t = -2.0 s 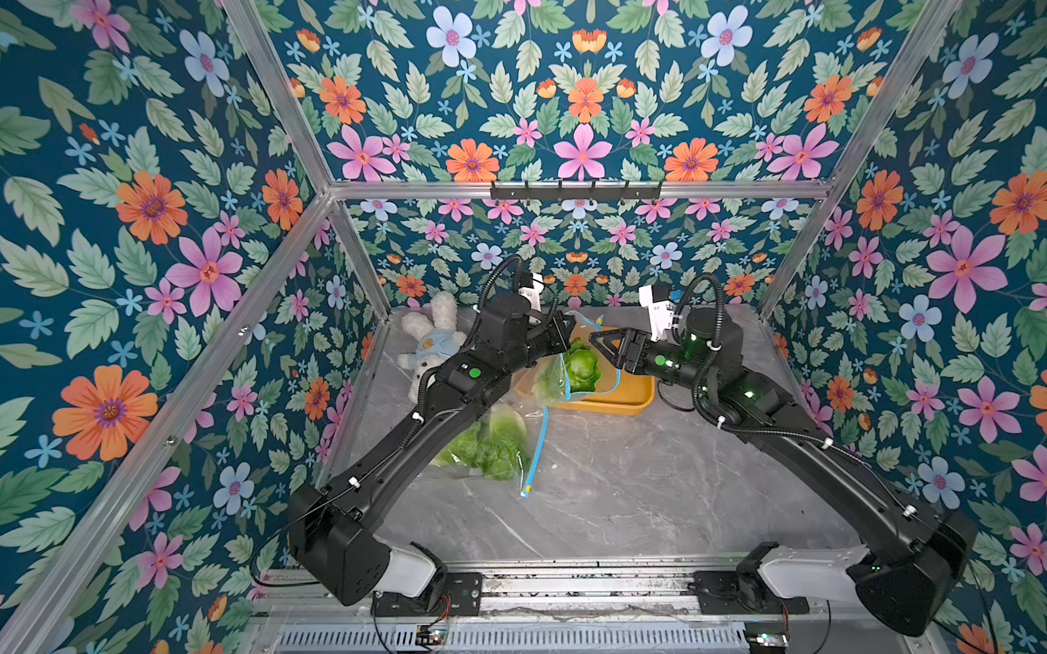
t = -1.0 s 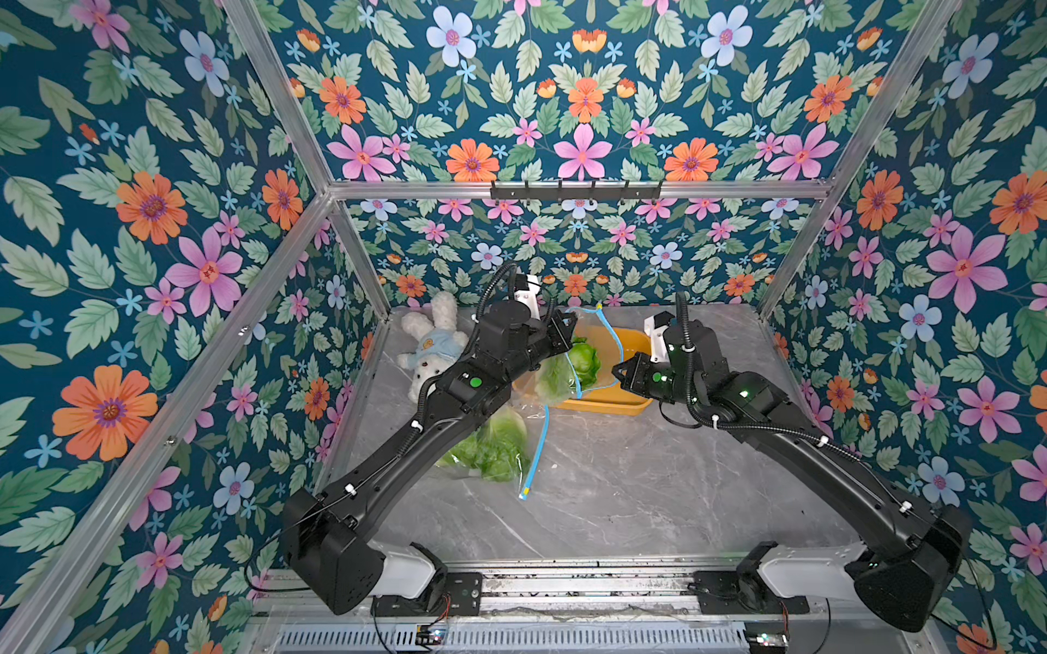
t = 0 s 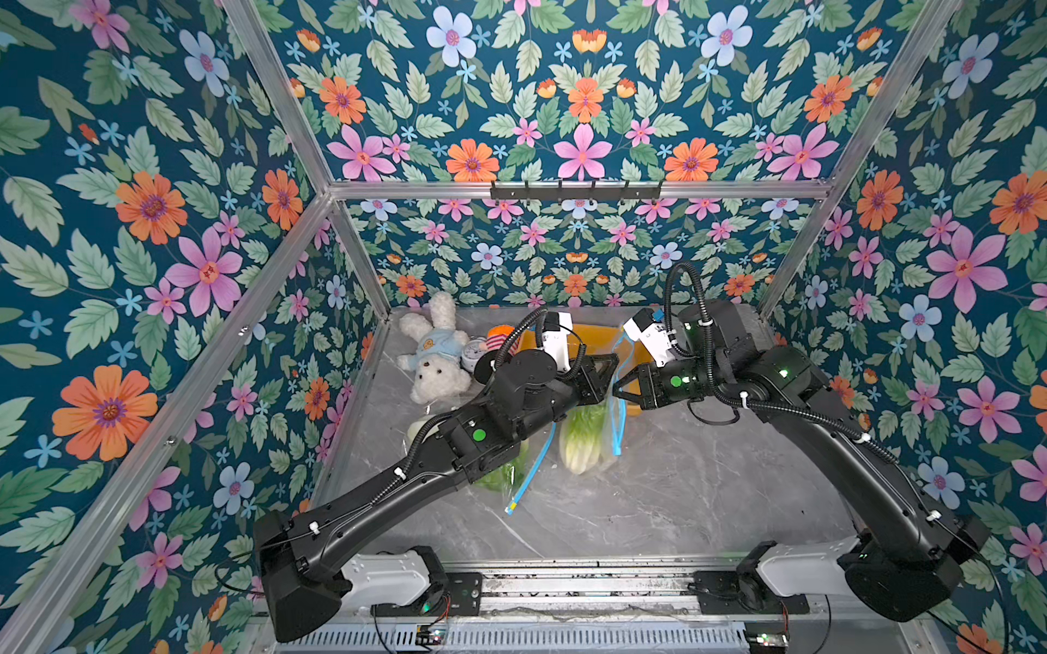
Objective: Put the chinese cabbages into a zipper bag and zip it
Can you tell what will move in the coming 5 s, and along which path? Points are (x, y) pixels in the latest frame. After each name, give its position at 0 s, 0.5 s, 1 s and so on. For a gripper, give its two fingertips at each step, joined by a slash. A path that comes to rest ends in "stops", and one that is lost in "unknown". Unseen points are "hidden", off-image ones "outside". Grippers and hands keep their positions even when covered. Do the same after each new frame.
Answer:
clear zipper bag with blue zip: (595, 415) (603, 412) (611, 410) (615, 409) (618, 406) (622, 404) (623, 399) (620, 405) (622, 404) (613, 407) (612, 407)
chinese cabbage: (582, 435) (595, 428) (602, 423) (604, 423) (606, 421) (609, 420) (609, 427) (605, 428) (604, 430) stops
robot's left gripper: (610, 360)/(617, 358) (548, 348)/(575, 353) (539, 363)/(561, 382) (552, 349)/(567, 371) (580, 352)/(586, 370) (584, 365)/(585, 366) (594, 368)/(595, 369) (590, 378)/(590, 379) (591, 362)/(592, 363) (586, 372)/(587, 372) (584, 374)/(585, 374)
robot's right gripper: (612, 390)/(613, 390) (629, 385)/(629, 385) (633, 384)/(634, 384) (641, 377)/(642, 376) (644, 372)/(645, 371) (652, 370)/(652, 369) (660, 344)/(660, 344) (652, 364)/(653, 364) (620, 365)/(631, 354) (592, 365)/(598, 348) (585, 372)/(587, 358)

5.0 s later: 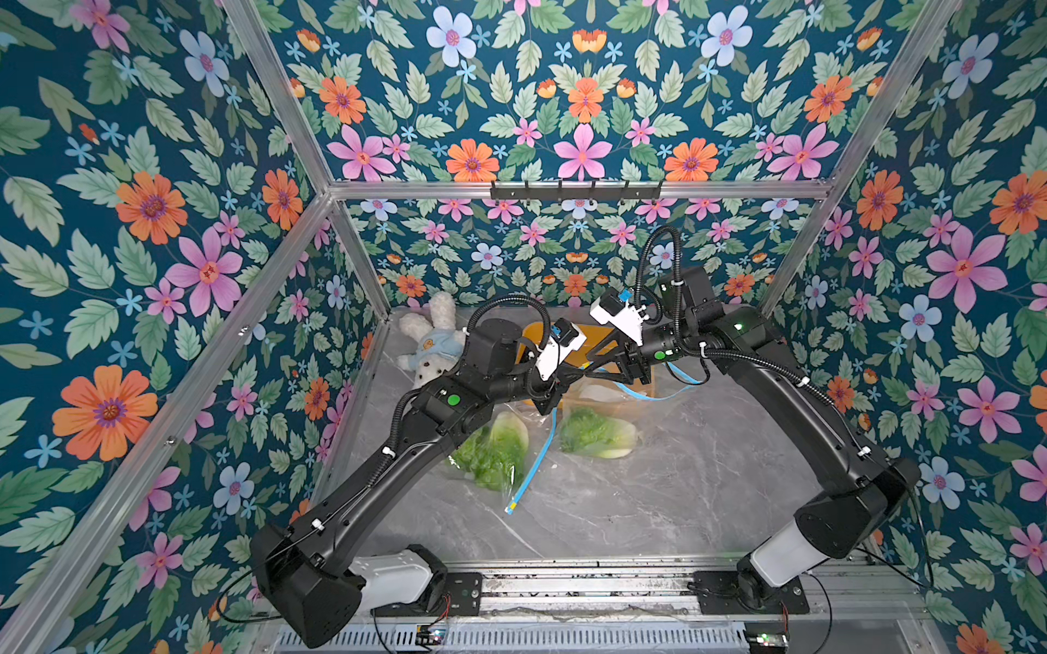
clear zipper bag with blue zip: (612, 407) (610, 408) (609, 409) (614, 414) (618, 419) (610, 406) (601, 402) (597, 401) (593, 401) (588, 402) (602, 411)
chinese cabbage: (597, 433) (596, 435) (595, 437) (595, 445) (597, 451) (597, 434) (592, 432) (588, 432) stops
robot's left gripper: (584, 374)/(585, 374) (582, 373)/(582, 374) (578, 372)/(579, 373) (579, 366)/(580, 367) (574, 360)/(574, 361) (558, 356)/(559, 356) (540, 347)/(541, 347) (534, 344)/(535, 345) (535, 344)/(536, 345) (555, 326)/(556, 326) (614, 349)/(615, 349)
robot's right gripper: (585, 372)/(587, 358) (582, 371)/(583, 360) (578, 369)/(579, 364) (586, 365)/(586, 363) (596, 363)/(597, 360) (619, 369)/(620, 367) (647, 382)/(648, 380) (663, 391)/(665, 389) (667, 389)/(669, 388) (635, 423)/(636, 421) (658, 439)/(660, 440)

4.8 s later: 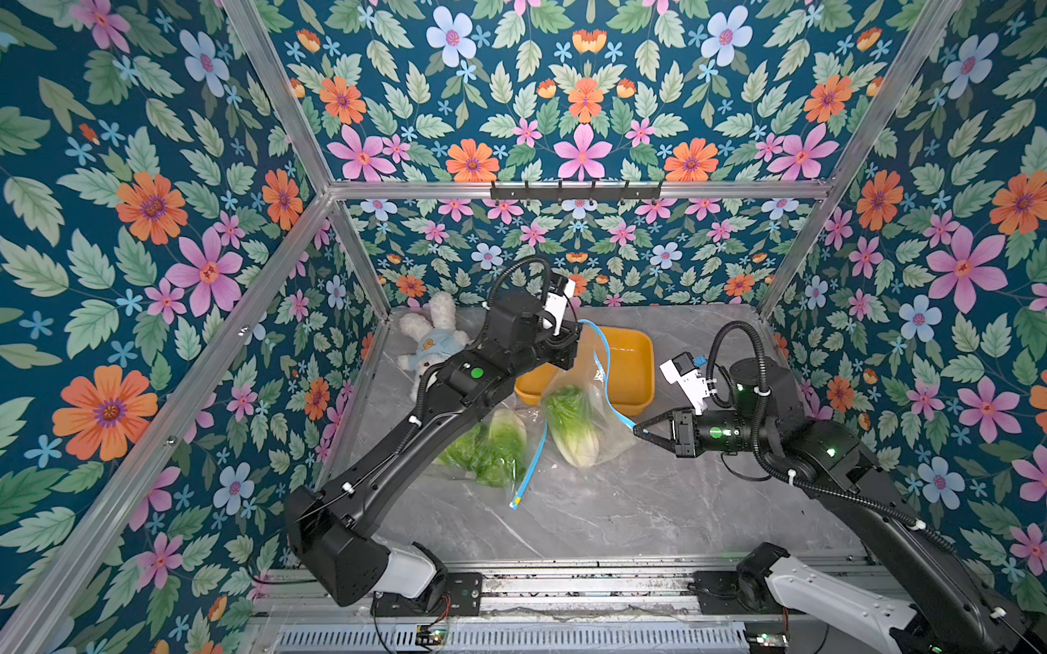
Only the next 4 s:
clear zipper bag with blue zip: (586, 402) (626, 423) (660, 442) (671, 452) stops
chinese cabbage: (573, 425) (598, 436) (623, 445) (640, 446) stops
robot's left gripper: (583, 328)/(584, 329) (667, 379)/(667, 379) (701, 409)/(706, 412) (637, 376)/(661, 390) (559, 374)/(587, 381) (433, 361)/(476, 350) (380, 420)/(418, 401) (398, 405)/(439, 393) (402, 400)/(443, 390)
robot's right gripper: (635, 429)/(636, 429) (699, 454)/(702, 455) (726, 470)/(742, 480) (694, 436)/(715, 446) (645, 423)/(668, 430) (694, 383)/(726, 398) (730, 413)/(770, 431) (704, 413)/(743, 422) (703, 399)/(741, 406)

